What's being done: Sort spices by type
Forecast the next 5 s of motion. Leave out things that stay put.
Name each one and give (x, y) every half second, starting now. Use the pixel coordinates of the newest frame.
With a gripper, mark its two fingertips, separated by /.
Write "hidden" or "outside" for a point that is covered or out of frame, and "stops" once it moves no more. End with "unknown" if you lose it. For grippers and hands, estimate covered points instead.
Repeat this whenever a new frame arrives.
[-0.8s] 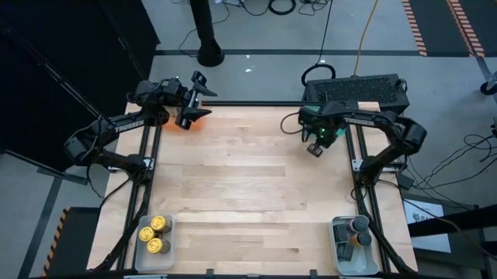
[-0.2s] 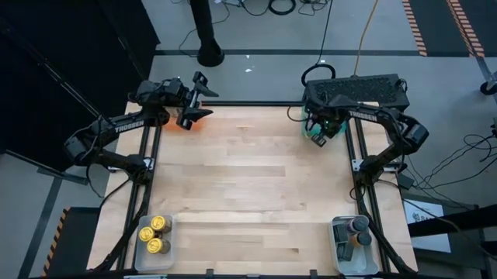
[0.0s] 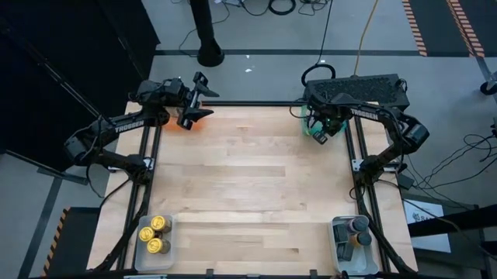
robot's left gripper: (219, 95)/(213, 111) (219, 94)/(214, 110) (220, 94)/(216, 109) (220, 94)/(216, 109) (234, 113)/(228, 128) (246, 158)/(239, 172) (238, 177)/(230, 194) (209, 166)/(200, 183) (190, 156)/(184, 173) (175, 156)/(170, 173) (187, 164)/(181, 179)
robot's right gripper: (332, 132)/(332, 132) (298, 131)/(298, 131) (296, 122)/(296, 122) (303, 118)/(303, 118) (280, 116)/(280, 116) (268, 149)/(268, 149) (274, 177)/(274, 177) (293, 173)/(293, 173) (312, 171)/(312, 171) (338, 165)/(338, 165) (321, 180)/(321, 180)

